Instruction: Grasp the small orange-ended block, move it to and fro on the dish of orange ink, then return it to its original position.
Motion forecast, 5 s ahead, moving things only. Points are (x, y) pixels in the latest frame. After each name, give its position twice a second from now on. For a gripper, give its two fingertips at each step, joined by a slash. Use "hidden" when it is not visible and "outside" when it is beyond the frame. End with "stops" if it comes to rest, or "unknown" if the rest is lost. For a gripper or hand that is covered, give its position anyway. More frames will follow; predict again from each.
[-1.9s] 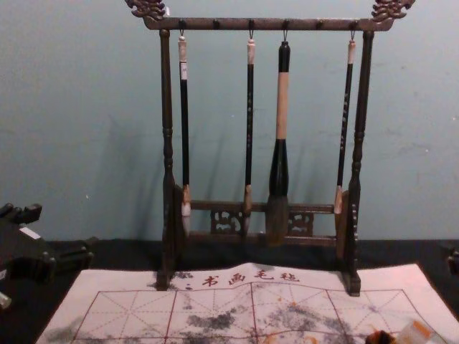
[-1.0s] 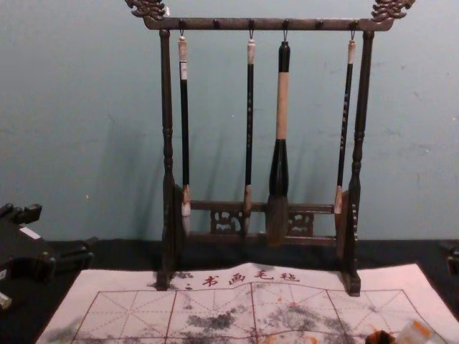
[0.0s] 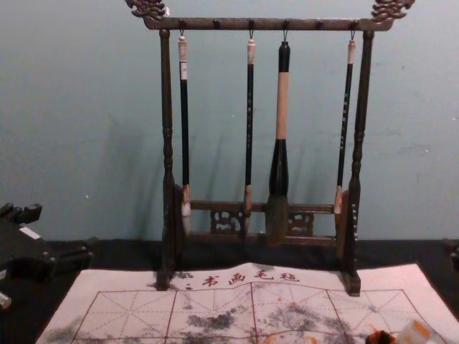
robot's right gripper: (450, 242)/outside (454, 240)/outside (424, 297)/outside (401, 340)/(440, 299) outside/(442, 316) outside/(441, 316) outside/(442, 317) outside/(433, 322) (421, 339)/(428, 331) (424, 337)/(428, 333) (424, 334)/(428, 330)

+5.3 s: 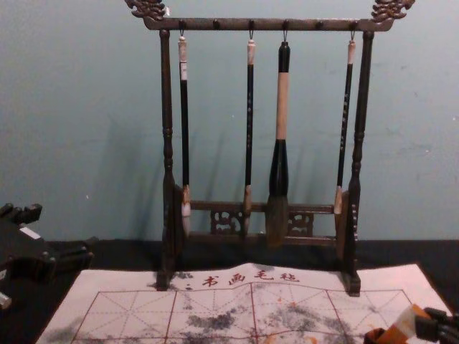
small orange-ended block: (400, 330) (392, 301) (380, 280) (348, 295) (317, 310) (294, 324) (287, 335) (283, 340) (274, 339) (272, 335) (283, 331)
robot's right gripper: (424, 320)/(428, 316) (426, 291)/(430, 287) (401, 264)/(404, 260) (356, 275)/(358, 270) (328, 293)/(329, 287) (306, 306)/(308, 300) (299, 333)/(300, 326) (294, 341)/(295, 334) (285, 341)/(286, 334) (282, 331)/(283, 324) (295, 315)/(296, 309)

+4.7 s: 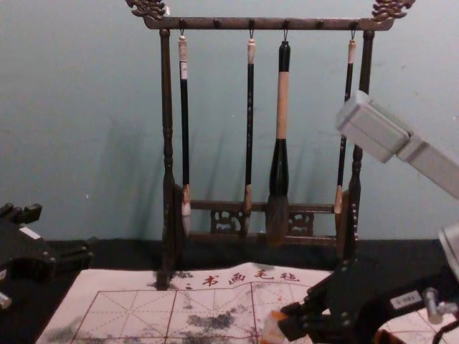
small orange-ended block: (273, 333) (290, 329) (293, 336) (281, 338) (267, 339) (264, 337) (268, 334) (288, 333) (296, 338) (285, 338) (282, 337)
robot's right gripper: (285, 324)/(287, 318) (301, 317)/(302, 311) (308, 334)/(309, 328) (293, 339)/(293, 333) (277, 339)/(278, 332) (275, 337)/(276, 331) (280, 326)/(281, 320) (300, 325)/(301, 319) (312, 338)/(313, 331) (295, 341)/(296, 334) (287, 329)/(288, 323)

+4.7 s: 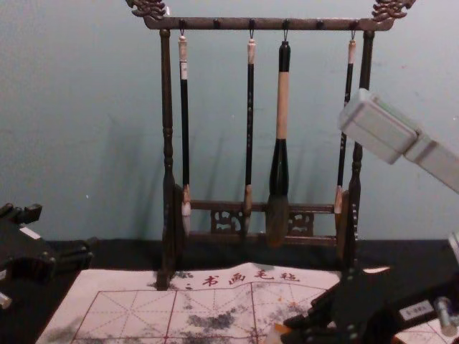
small orange-ended block: (277, 338) (285, 337) (294, 336) (298, 336) (279, 338) (271, 335) (274, 329) (287, 316) (321, 292) (364, 295) (407, 297)
robot's right gripper: (289, 338)/(290, 331) (290, 325)/(291, 319) (305, 324)/(306, 318) (311, 334)/(312, 327) (289, 342)/(290, 335) (277, 328)/(279, 321) (288, 318)/(290, 312) (300, 299)/(301, 293) (343, 268)/(344, 263) (408, 257)/(410, 252) (430, 279)/(432, 274)

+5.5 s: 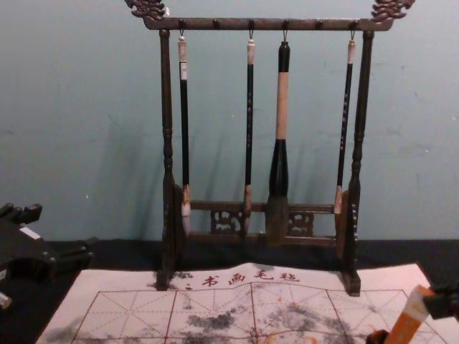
small orange-ended block: (408, 320) (410, 333) (407, 336) (403, 336) (403, 336) (406, 337) stops
robot's right gripper: (431, 302)/(434, 297) (425, 324)/(427, 319) (421, 340)/(423, 334) (417, 340)/(419, 335) (416, 339)/(418, 334) (416, 339)/(419, 333) outside/(418, 325) outside/(424, 315) (398, 339)/(421, 292) (428, 234)/outside outside

